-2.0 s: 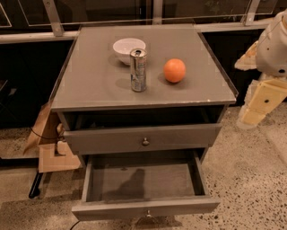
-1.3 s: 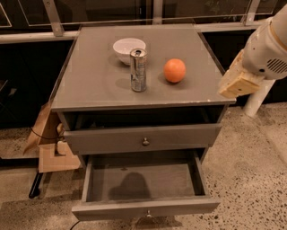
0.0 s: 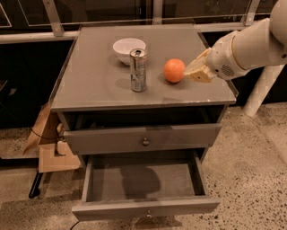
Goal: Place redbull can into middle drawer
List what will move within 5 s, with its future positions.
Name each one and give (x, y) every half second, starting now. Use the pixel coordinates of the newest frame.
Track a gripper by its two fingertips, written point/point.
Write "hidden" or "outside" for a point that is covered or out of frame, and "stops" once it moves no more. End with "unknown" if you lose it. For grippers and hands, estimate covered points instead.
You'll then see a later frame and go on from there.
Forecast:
robot gripper: (185, 75)/(184, 72) (175, 75)/(174, 72) (165, 72)/(164, 69) (156, 73)/(159, 64) (150, 82)/(164, 54) (145, 89)/(167, 47) (139, 90)/(161, 47) (131, 89)/(152, 50) (124, 86)/(140, 53) (125, 78)/(133, 61) (126, 75)/(132, 62)

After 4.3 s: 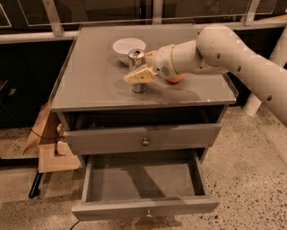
silver Red Bull can: (138, 71) (138, 71) (139, 70) (141, 71) (143, 75) (143, 80) (144, 85) (146, 109) (148, 127) (151, 141) (154, 163)
robot gripper: (125, 79)/(134, 60) (126, 76)/(132, 61) (127, 74)/(132, 61) (129, 75)/(135, 61) (130, 79)/(135, 65) (130, 84)/(135, 70) (130, 89)/(135, 75) (132, 112)/(138, 97) (134, 130)/(141, 115) (138, 144)/(144, 129) (144, 167)/(148, 154)

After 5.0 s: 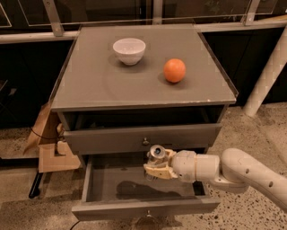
silver Red Bull can: (154, 163) (154, 164) (155, 168) (155, 170) (155, 172) (155, 174) (155, 174) (154, 175) stops
robot gripper: (144, 167)/(148, 154) (145, 168)/(149, 156) (147, 172)/(150, 160) (148, 175)/(151, 163) (148, 177)/(150, 165) (148, 178)/(151, 166) (148, 179)/(150, 167) (147, 179)/(149, 168) stops

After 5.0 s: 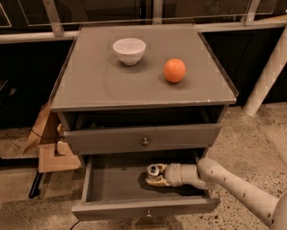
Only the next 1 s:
robot gripper: (146, 180)/(148, 168) (146, 186)/(149, 165) (149, 196)/(151, 159)

